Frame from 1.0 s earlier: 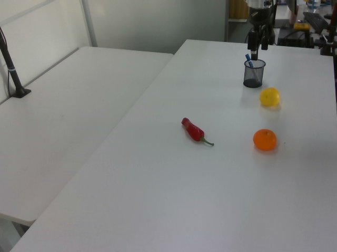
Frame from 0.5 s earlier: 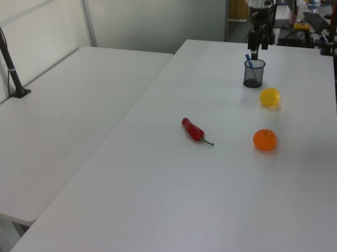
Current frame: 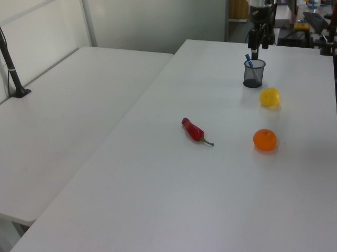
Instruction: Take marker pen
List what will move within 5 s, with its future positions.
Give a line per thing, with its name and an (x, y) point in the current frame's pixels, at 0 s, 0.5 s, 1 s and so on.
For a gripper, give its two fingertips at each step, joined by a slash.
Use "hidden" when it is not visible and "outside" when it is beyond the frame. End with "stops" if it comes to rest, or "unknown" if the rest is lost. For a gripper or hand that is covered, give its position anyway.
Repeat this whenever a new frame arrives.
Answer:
blue and white marker pen: (253, 68) (253, 68) (253, 68) (253, 68) (253, 68) (253, 68) (253, 68) (255, 69) (253, 66) (250, 56) (246, 40)
gripper: (264, 49)/(255, 59) (265, 46)/(255, 56) (265, 34)/(253, 42) (261, 26)/(248, 33) (256, 39)/(244, 46) (254, 48)/(244, 54) (251, 54)/(243, 59) (248, 57)/(245, 58) (247, 56)/(245, 57) (245, 42)/(242, 43) (243, 24)/(240, 25)

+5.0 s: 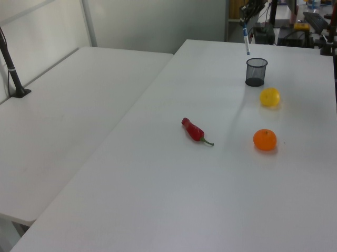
blue and white marker pen: (246, 40) (244, 33) (241, 35) (237, 46) (237, 59) (240, 81) (245, 105) (250, 119) (251, 123) stops
gripper: (243, 25)/(240, 25) (242, 16)/(239, 17) (238, 18)/(235, 19) (231, 31)/(228, 32) (228, 45)/(225, 45) (228, 68)/(225, 70) (230, 97)/(228, 99) (234, 113)/(233, 116) (235, 114)/(233, 122) (232, 91)/(227, 104) (245, 53)/(237, 65)

